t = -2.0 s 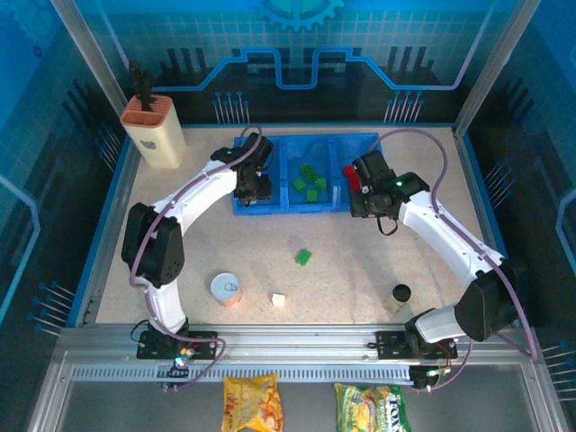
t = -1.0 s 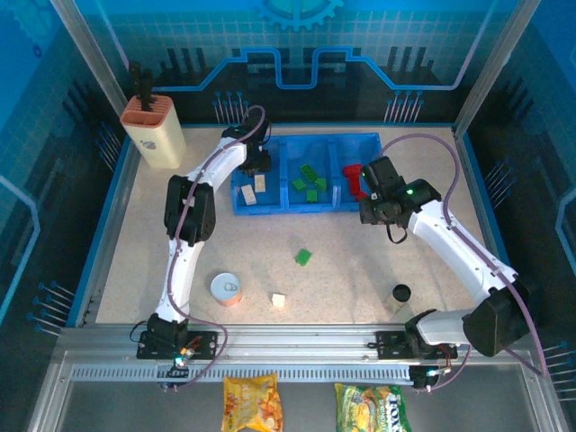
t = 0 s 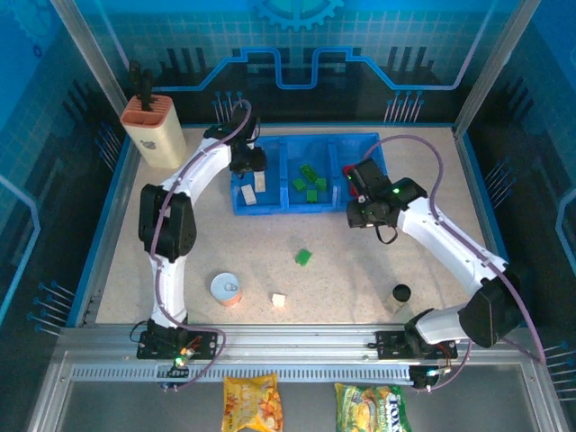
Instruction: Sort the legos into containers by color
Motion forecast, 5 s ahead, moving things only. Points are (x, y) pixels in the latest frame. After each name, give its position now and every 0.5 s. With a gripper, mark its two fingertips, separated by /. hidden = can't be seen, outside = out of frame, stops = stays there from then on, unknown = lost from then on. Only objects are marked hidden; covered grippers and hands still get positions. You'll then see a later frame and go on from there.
robot's left gripper: (248, 169)/(260, 167) (238, 190)/(251, 189) (225, 206)/(238, 205) stops
robot's right gripper: (355, 217)/(371, 215) (322, 233)/(338, 227) (306, 252)/(318, 241) (296, 260)/(308, 247) (298, 264)/(309, 251) (299, 265)/(309, 253) (299, 262)/(308, 253) (308, 235)/(320, 230) (305, 195)/(317, 193) (299, 175)/(311, 174) (293, 174)/(305, 174)

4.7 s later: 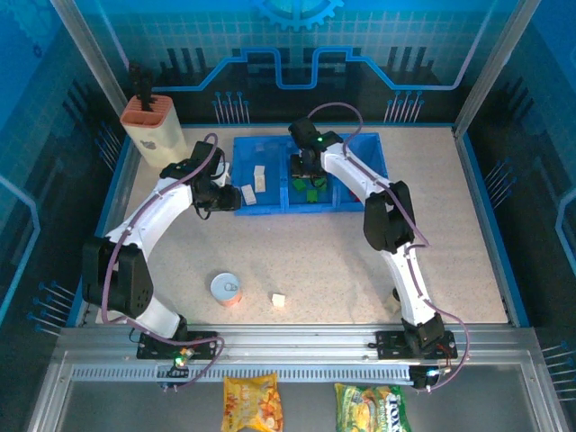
robot's left gripper: (224, 205)/(236, 205) (224, 206)/(236, 206) (229, 208)/(241, 208) (241, 222)/(254, 222) (258, 260)/(273, 261) (264, 285)/(282, 287) (267, 299)/(285, 301) (270, 301)/(282, 303) (274, 299)/(285, 300) (267, 268)/(279, 269) (258, 218)/(269, 218)
robot's right gripper: (297, 175)/(308, 175) (293, 176)/(306, 177) (296, 172)/(311, 173) (298, 186)/(315, 185) (316, 192)/(333, 190) (322, 191)/(340, 190) (325, 190)/(343, 187) (327, 190)/(344, 188) (329, 190)/(346, 188) (336, 195)/(354, 193) (343, 195)/(362, 193)

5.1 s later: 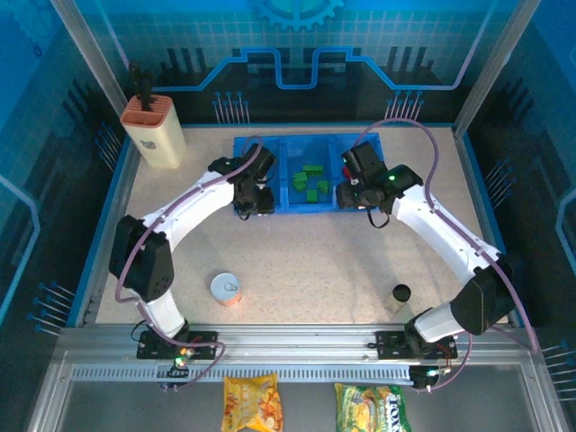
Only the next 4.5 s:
small white lego brick: hidden (263, 181) (265, 176) (270, 178) (275, 184) stops
robot's left gripper: (256, 210)/(267, 210) (256, 183)/(267, 182) (261, 176)/(270, 174) (261, 179)/(273, 175) (257, 163)/(272, 159) (218, 174)/(248, 167) (185, 208)/(216, 202) (189, 201)/(220, 200) stops
robot's right gripper: (344, 197)/(363, 195) (350, 203)/(369, 200) (354, 205)/(373, 203) (356, 206)/(375, 203) (368, 202)/(391, 201) (390, 203)/(425, 204) (407, 215)/(440, 220) (393, 202)/(424, 203) (377, 203)/(407, 201) (374, 202)/(404, 199)

